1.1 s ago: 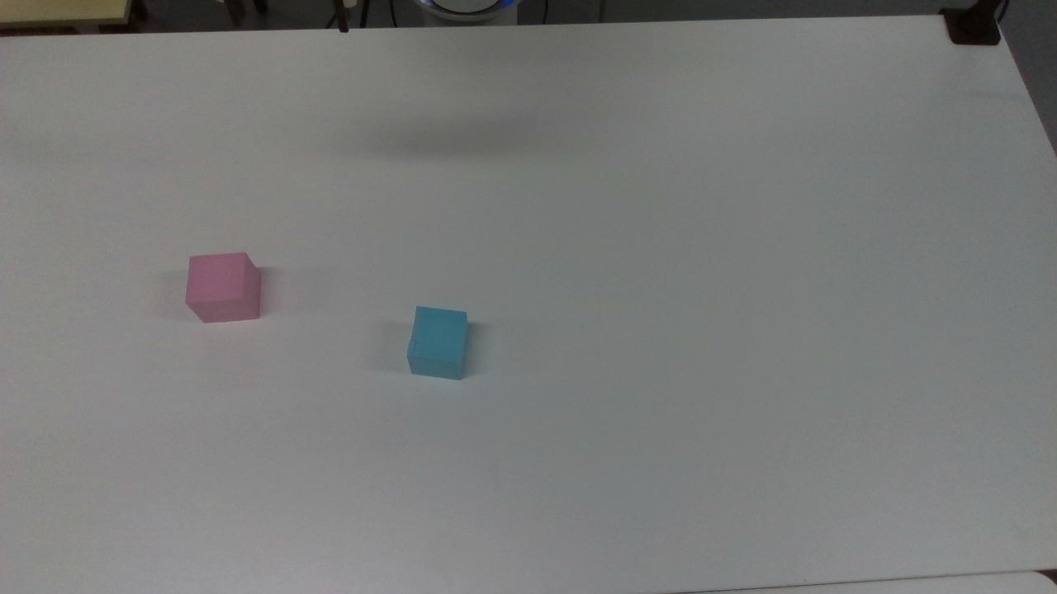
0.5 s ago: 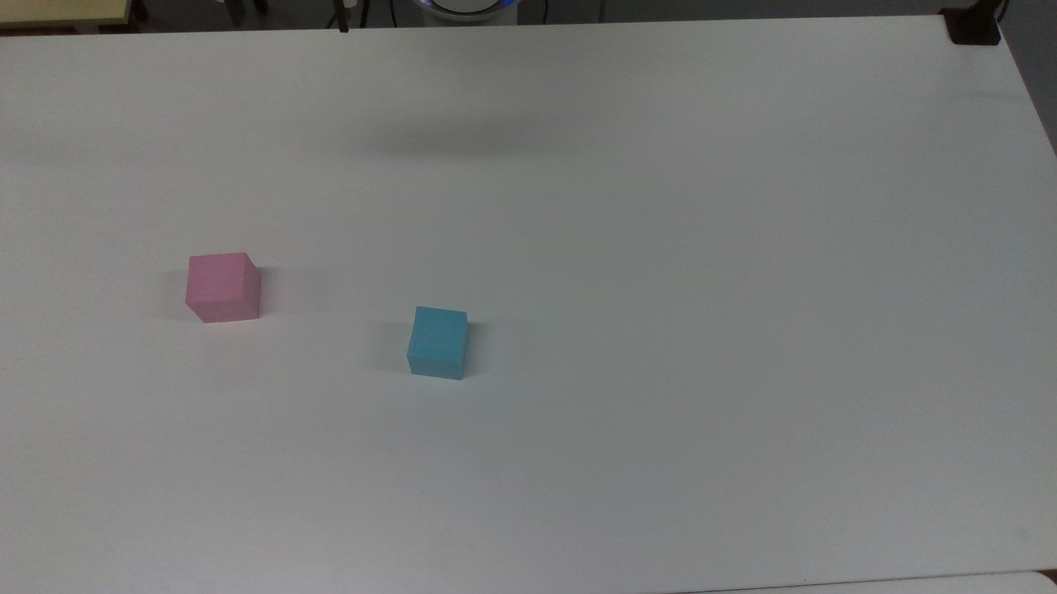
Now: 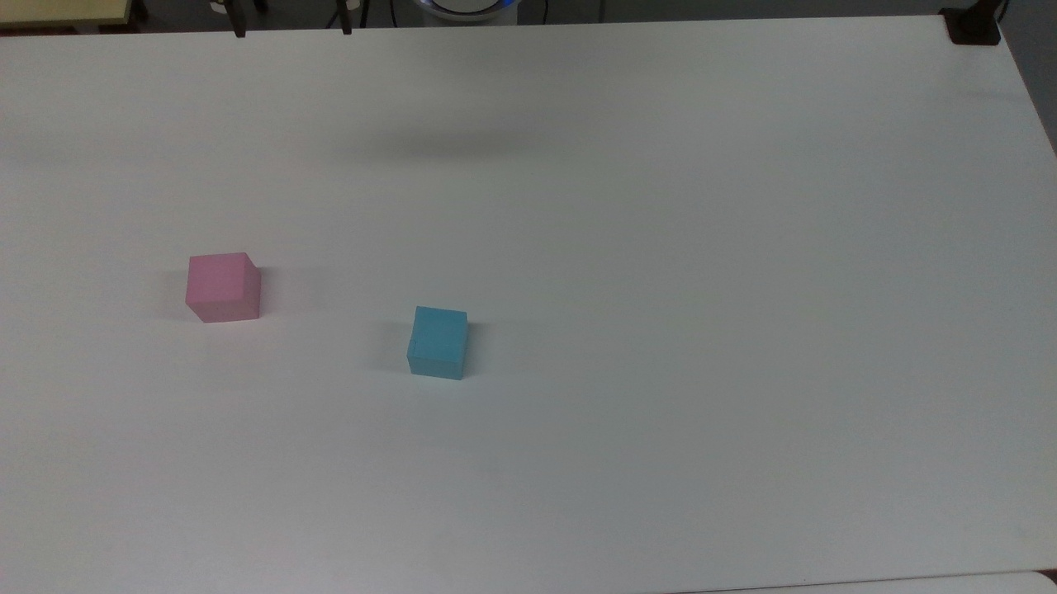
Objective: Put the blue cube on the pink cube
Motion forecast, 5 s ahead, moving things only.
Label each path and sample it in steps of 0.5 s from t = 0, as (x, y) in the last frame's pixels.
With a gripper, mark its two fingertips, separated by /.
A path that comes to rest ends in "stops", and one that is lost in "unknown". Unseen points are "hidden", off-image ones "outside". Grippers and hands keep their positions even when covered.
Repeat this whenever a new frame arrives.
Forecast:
blue cube: (438, 342) (438, 342) (438, 342) (438, 342) (437, 342) (431, 340) (387, 321) (273, 247) (192, 223) (187, 236) (188, 252)
black robot gripper: (241, 36)/(347, 33) (257, 110)/(358, 102) (352, 219)/(443, 228) (384, 280)/(465, 297) (391, 313)/(467, 332) (405, 328)/(460, 342) (361, 306)/(418, 322) (241, 234)/(304, 246) (158, 211)/(221, 220) (155, 226)/(216, 234) (152, 242)/(222, 253)

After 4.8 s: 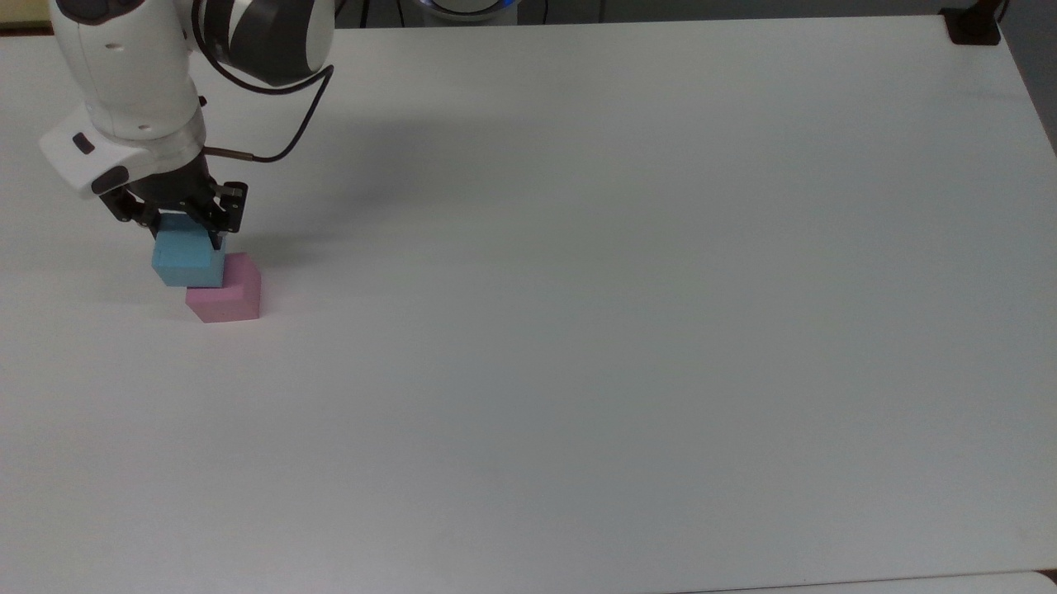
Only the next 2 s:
black robot gripper: (157, 239)/(216, 248) (145, 246)/(231, 261) (142, 218)/(231, 235) (168, 91)/(260, 116) (210, 51)/(304, 76)

